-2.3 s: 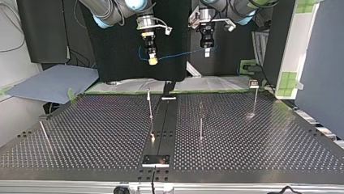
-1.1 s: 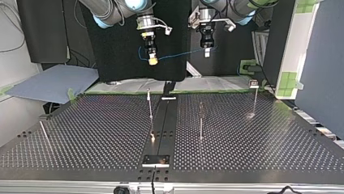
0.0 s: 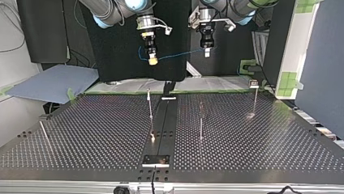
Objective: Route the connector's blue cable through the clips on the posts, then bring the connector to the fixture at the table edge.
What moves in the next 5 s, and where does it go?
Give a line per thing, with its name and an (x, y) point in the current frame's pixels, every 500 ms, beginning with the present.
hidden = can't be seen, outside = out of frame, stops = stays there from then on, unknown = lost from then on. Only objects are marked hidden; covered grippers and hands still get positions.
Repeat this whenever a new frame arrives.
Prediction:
robot's right gripper: (154, 61) (154, 61) (154, 61) (154, 61) (154, 61) (154, 61) (154, 61) (158, 57) stops

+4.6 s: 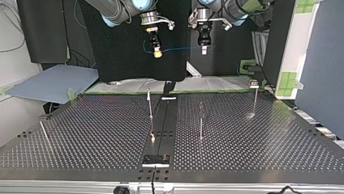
blue cable with connector: (179, 49) (176, 58) (173, 68) (172, 78) (173, 84) (174, 90) (175, 95) (176, 99) (176, 102) (176, 104) (176, 107)
robot's left gripper: (204, 53) (205, 54) (208, 62) (208, 74) (208, 85) (210, 94) (214, 105) (217, 112) (221, 116) (221, 122) (225, 124)
robot's right gripper: (158, 54) (155, 58) (148, 79) (147, 86) (146, 91) (145, 96) (146, 100) (145, 103) (144, 103) (141, 106) (135, 108)

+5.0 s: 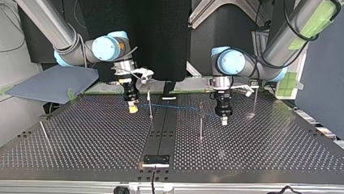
robot's left gripper: (225, 124) (221, 122) (216, 117) (212, 110) (211, 104) (208, 102) (208, 103) (206, 102) (204, 101) (195, 99) (182, 98)

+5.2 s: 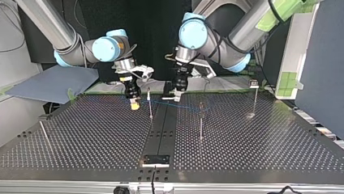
blue cable with connector: (171, 105) (171, 105) (171, 105) (171, 105) (171, 105) (171, 104) (170, 103) (170, 97) (169, 91) (168, 86) (168, 83)
robot's left gripper: (177, 97) (179, 108) (184, 112) (185, 114) (187, 116) (183, 115) (181, 112) (175, 103) (171, 93) (171, 89) (169, 85)
robot's right gripper: (137, 104) (137, 104) (136, 104) (136, 104) (137, 103) (136, 103) (135, 102) (132, 93) (129, 90) (126, 87) (126, 85)

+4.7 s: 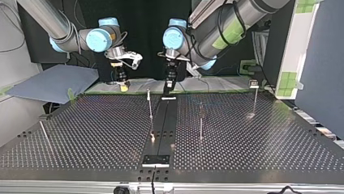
blue cable with connector: (168, 84) (168, 83) (167, 83) (165, 84) (164, 84) (164, 85) (164, 86) (163, 87) (162, 87) (161, 89) (161, 91)
robot's left gripper: (170, 86) (168, 85) (168, 84) (167, 85) (167, 87) (167, 87) (166, 88) (167, 89) (164, 89) (164, 92) (165, 95)
robot's right gripper: (125, 87) (127, 84) (124, 84) (123, 85) (122, 85) (122, 86) (122, 86) (119, 87) (116, 88) (112, 88) (111, 89)

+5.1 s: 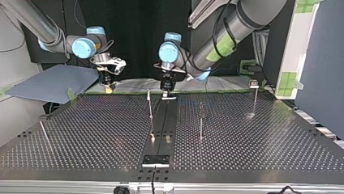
blue cable with connector: (161, 91) (160, 92) (160, 92) (159, 94) (157, 95) (156, 97) stops
robot's left gripper: (165, 96) (167, 97) (167, 98) (167, 102) (167, 106) (169, 108) (164, 106) (160, 98) (155, 88) (152, 84) (152, 84)
robot's right gripper: (110, 89) (109, 89) (109, 89) (106, 93) (104, 95) (98, 101) (98, 103) (100, 102) stops

